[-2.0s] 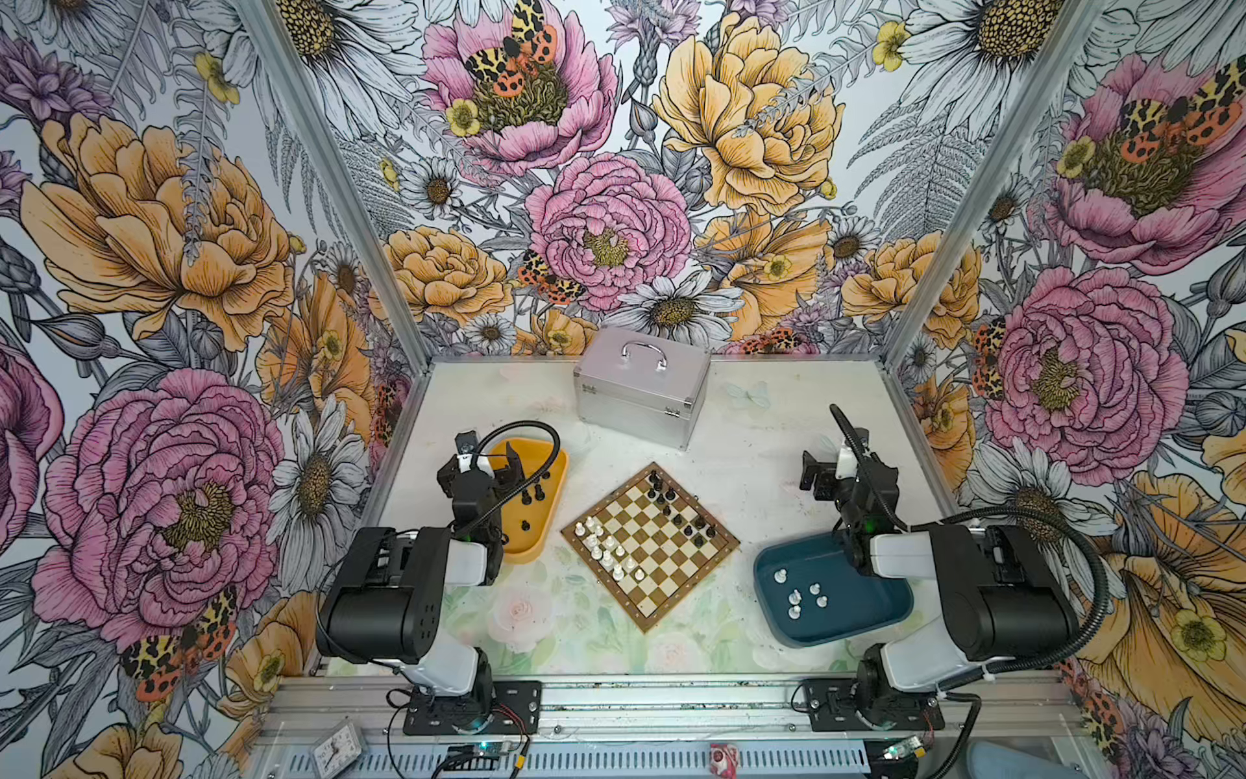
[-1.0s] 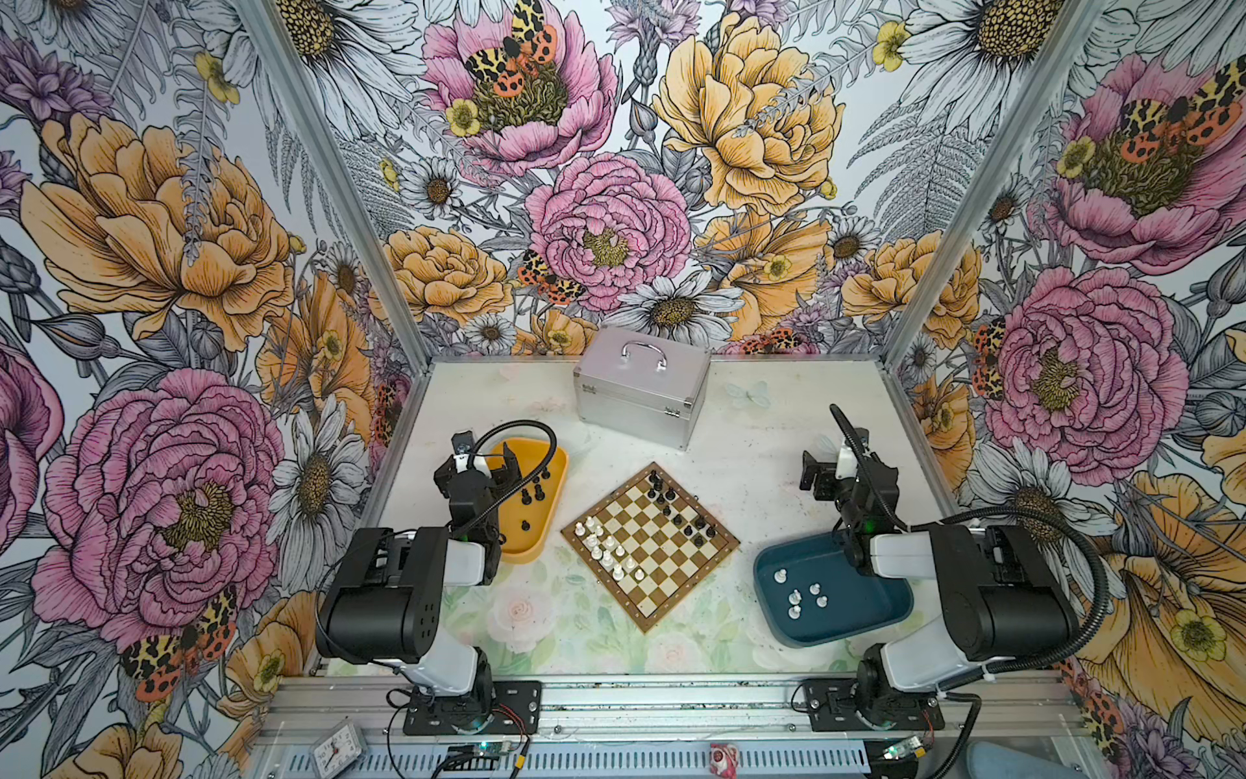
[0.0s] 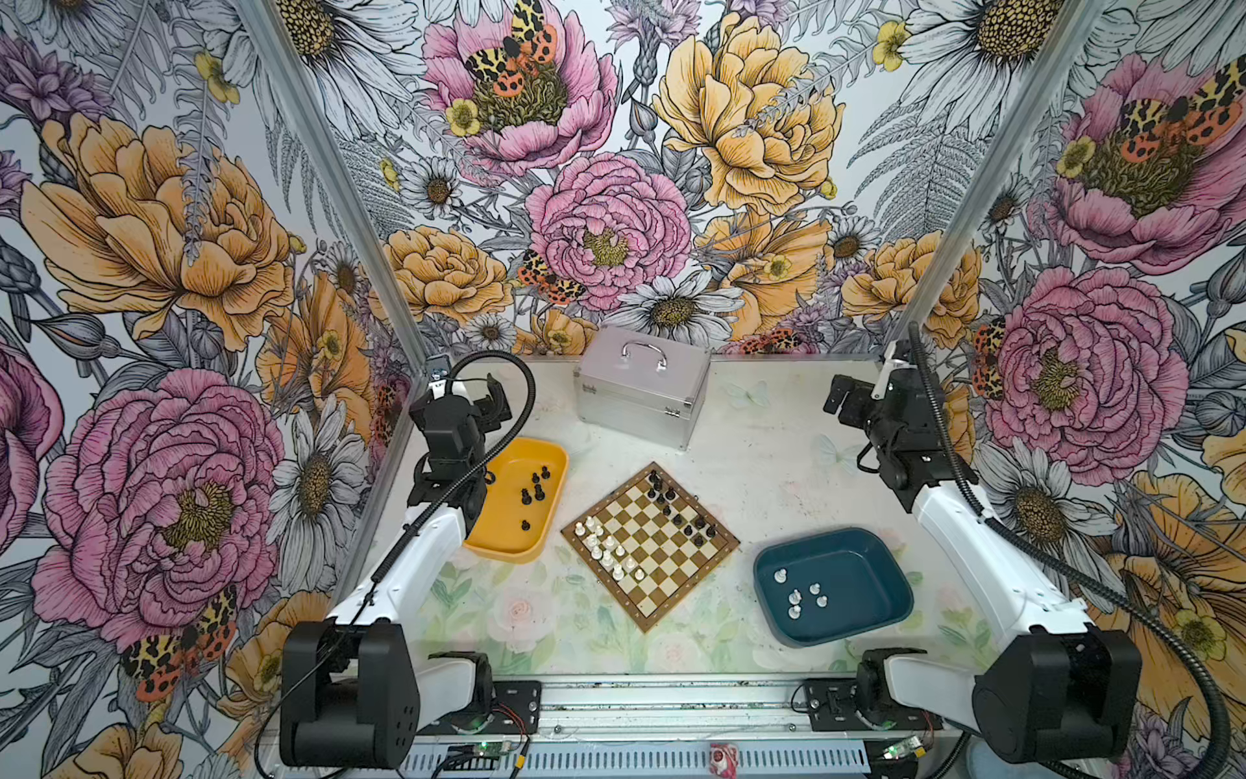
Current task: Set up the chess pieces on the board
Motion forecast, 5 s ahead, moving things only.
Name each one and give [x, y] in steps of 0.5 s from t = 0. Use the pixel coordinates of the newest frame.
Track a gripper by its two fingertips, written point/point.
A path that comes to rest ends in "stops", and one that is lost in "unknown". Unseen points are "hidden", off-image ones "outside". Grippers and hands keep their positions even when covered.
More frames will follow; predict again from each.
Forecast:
left gripper: [463, 384]/[493, 378] [502, 462]/[530, 458] [517, 483]/[540, 480] [528, 496]/[545, 490] [528, 506]/[541, 501] [530, 503]/[544, 498] stops
right gripper: [835, 378]/[825, 409] [788, 421]/[785, 456] [773, 433]/[771, 471] stops

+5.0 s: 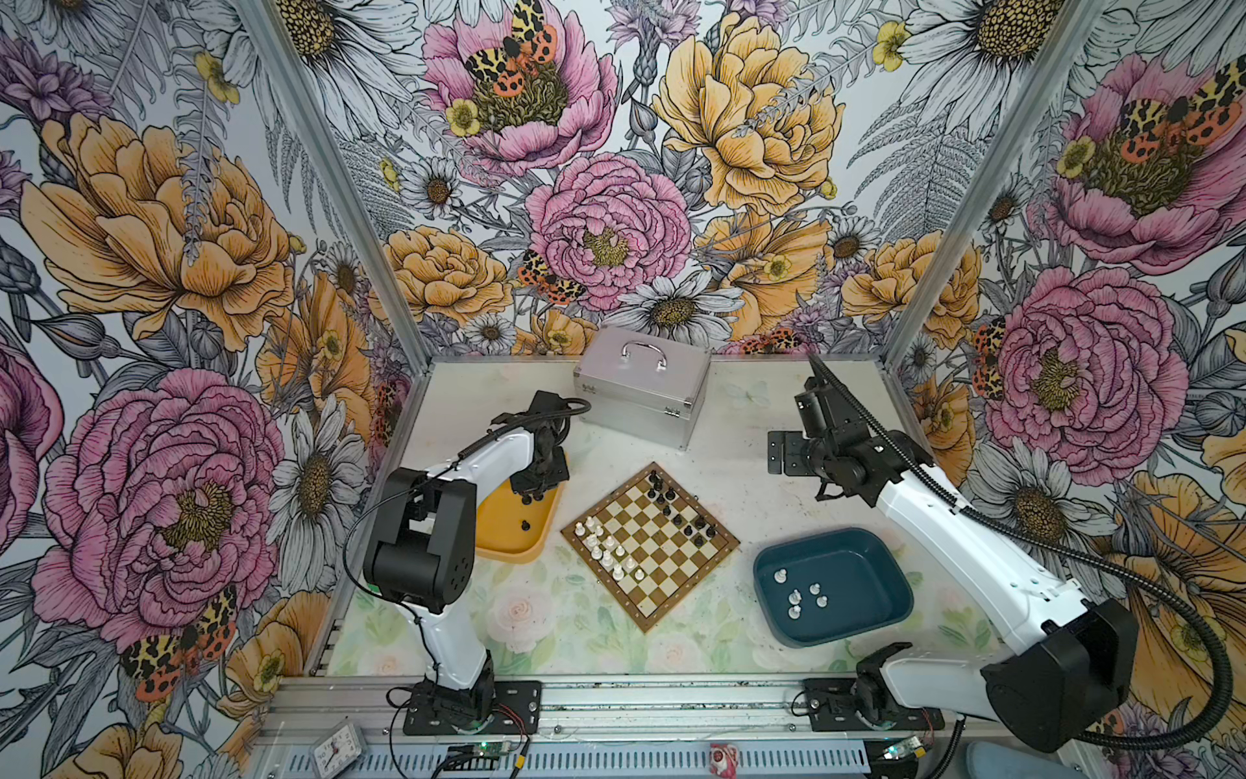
black chess piece: [539, 491] [537, 491] [533, 473] hidden [574, 469] hidden hidden hidden hidden hidden hidden
left gripper: [533, 495]/[543, 493] [533, 493]/[543, 491] [531, 471]/[541, 469] [537, 464]/[547, 462] [580, 472]/[590, 470] [628, 484]/[638, 482] [656, 498]/[665, 496] [670, 506]/[680, 504] [681, 510]/[691, 508] stops
right gripper: [769, 432]/[769, 471] [769, 434]/[769, 471] [773, 427]/[772, 465] [775, 427]/[775, 465] [790, 444]/[788, 483] [807, 461]/[805, 503] [819, 474]/[816, 516] [823, 482]/[820, 523] stops

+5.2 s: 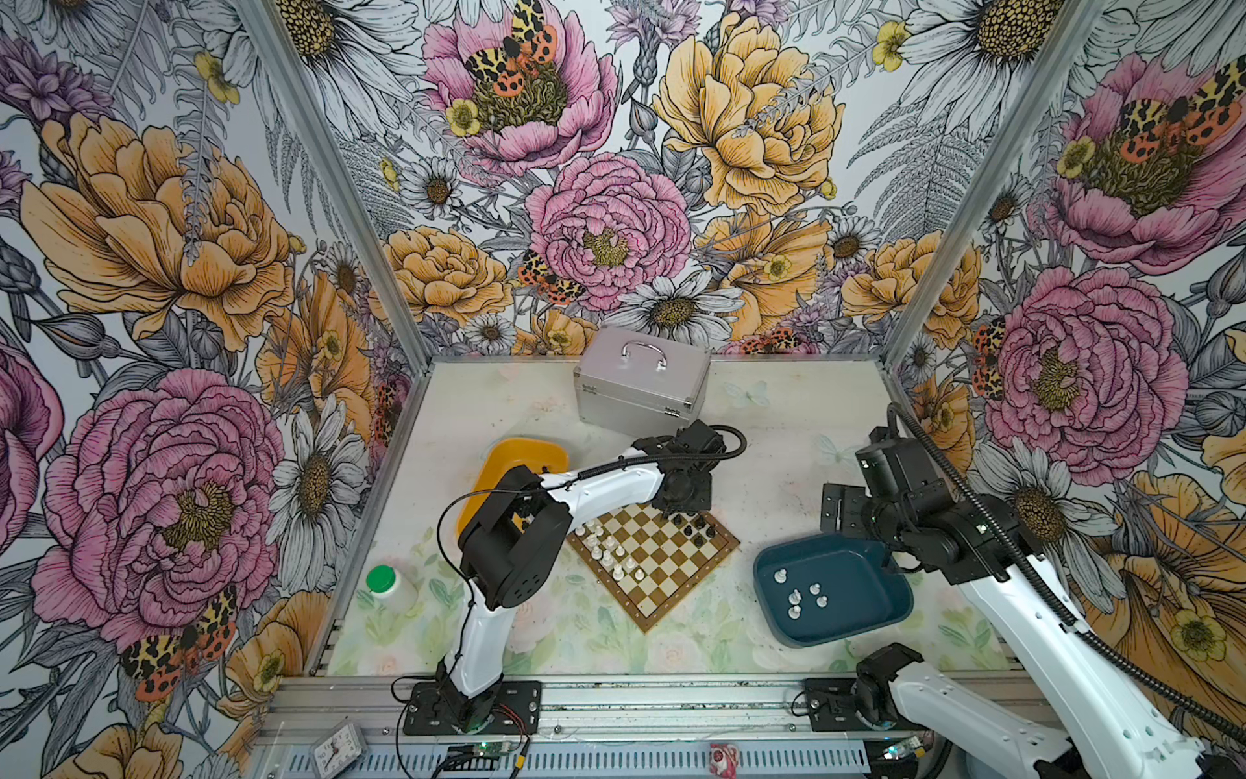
black chess piece: hidden hidden hidden hidden hidden hidden hidden [526, 497] [526, 495] [534, 478] [580, 464]
left gripper: [683, 508]/[697, 506] [669, 501]/[683, 498] [650, 491]/[664, 487] [563, 488]/[576, 482] [511, 513]/[525, 507] [512, 509]/[527, 505] [516, 503]/[531, 501] [518, 501]/[531, 499] [520, 499]/[530, 497] [529, 480]/[539, 478] [576, 464]/[586, 463]
right gripper: [825, 485]/[822, 528] [825, 485]/[822, 528] [825, 485]/[822, 528] [775, 466]/[776, 510] [715, 456]/[720, 499] [705, 452]/[711, 493] [700, 447]/[706, 489] [694, 444]/[700, 485] [692, 445]/[699, 485] [696, 444]/[701, 484] [719, 454]/[723, 496]

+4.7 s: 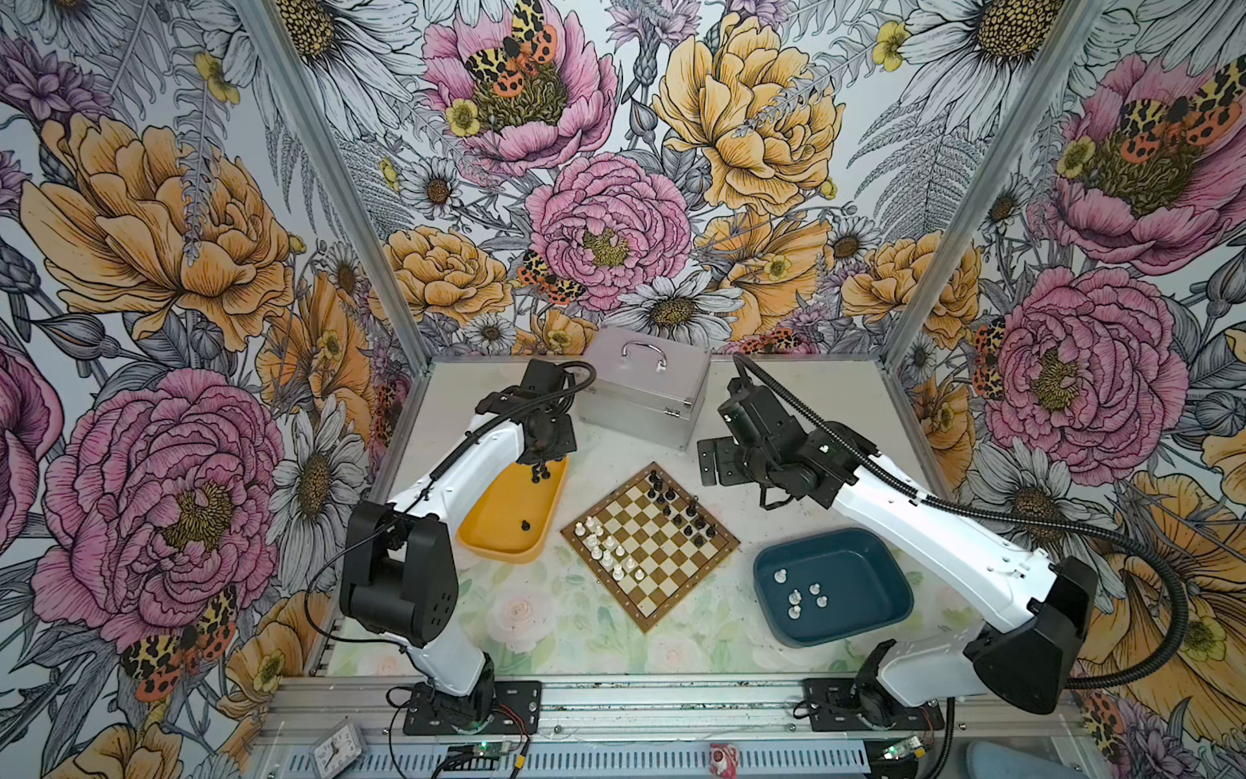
black chess piece: [539, 467] [594, 464] hidden hidden hidden hidden hidden hidden [681, 501] stops
left gripper: [535, 467]/[545, 465] [599, 467]/[609, 465] [647, 484]/[656, 482] [669, 495]/[678, 493] [675, 497]/[685, 495] [676, 497]/[685, 495] [676, 501]/[685, 499] [675, 501]/[686, 499] [673, 499]/[686, 497] [657, 487]/[670, 485] [589, 469]/[601, 465]
right gripper: [699, 442]/[703, 483] [733, 461]/[736, 504] [766, 476]/[768, 521] [776, 484]/[778, 529] [780, 485]/[782, 528] [785, 485]/[786, 530] [785, 487]/[786, 532] [784, 487]/[786, 532] [780, 487]/[784, 534] [774, 486]/[778, 532] [745, 479]/[751, 522]

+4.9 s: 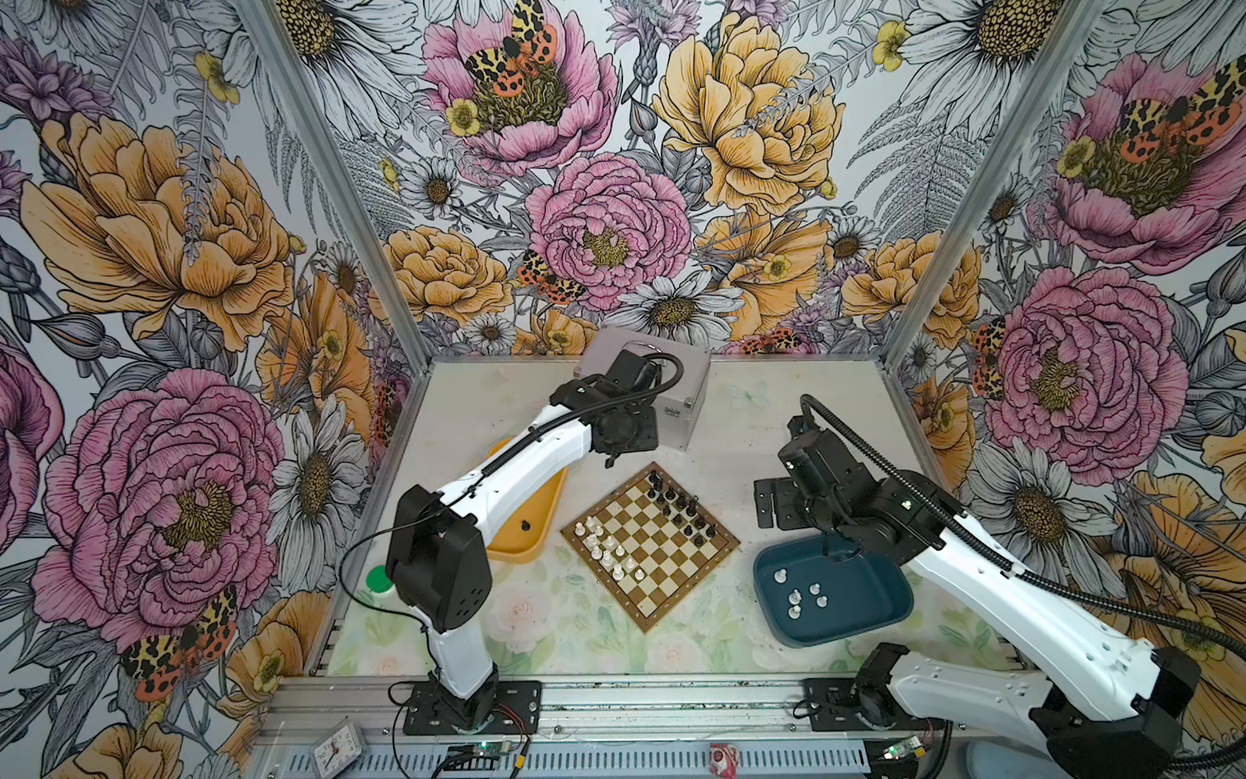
black chess pawn: hidden hidden hidden [545, 471] [545, 471] [545, 471] [545, 471] [542, 463] [562, 457] [590, 458] hidden
left gripper: [605, 464]/[617, 460] [524, 489]/[537, 485] [530, 482]/[544, 478] [536, 477]/[550, 473] [537, 475]/[551, 471] [540, 474]/[551, 471] [541, 473]/[551, 471] [538, 465]/[548, 463] [558, 458]/[568, 456] [599, 463]/[609, 461] [627, 473]/[637, 471]
right gripper: [753, 483]/[759, 526] [713, 462]/[718, 504] [696, 451]/[704, 492] [681, 443]/[691, 484] [674, 446]/[686, 485] [674, 445]/[685, 484] [674, 444]/[685, 483] [677, 445]/[688, 484] [689, 456]/[702, 494] [707, 469]/[720, 507] [720, 476]/[733, 515]

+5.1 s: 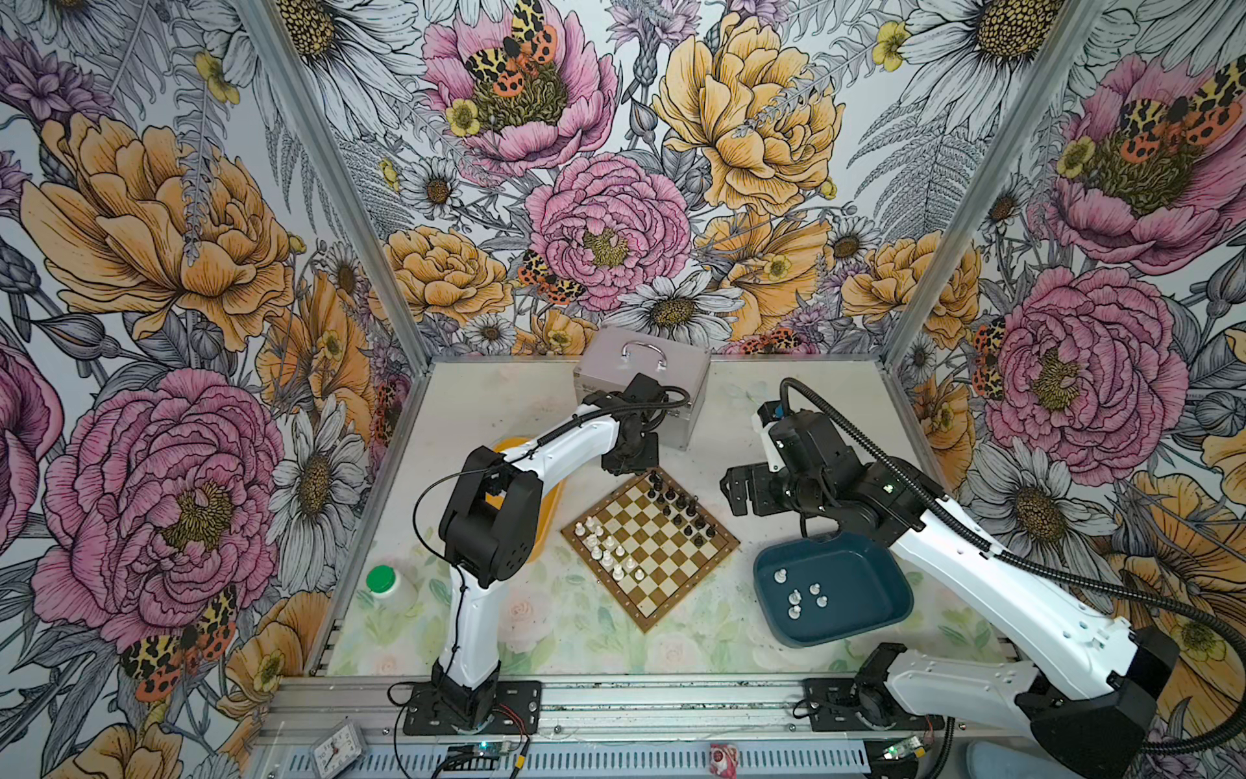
left gripper: [629, 473]/[639, 471] [637, 481]/[646, 479] [637, 482]/[648, 481] [626, 472]/[639, 470] [562, 496]/[576, 493] [512, 547]/[526, 543] [506, 539]/[520, 536] [500, 520]/[514, 516] [505, 517]/[520, 513] stops
right gripper: [720, 477]/[734, 516] [722, 477]/[736, 516] [724, 477]/[736, 516] [724, 477]/[736, 516] [715, 478]/[728, 516] [695, 473]/[709, 510] [695, 473]/[709, 510] [687, 462]/[701, 499] [678, 458]/[692, 494] [676, 453]/[689, 488] [674, 449]/[688, 484]

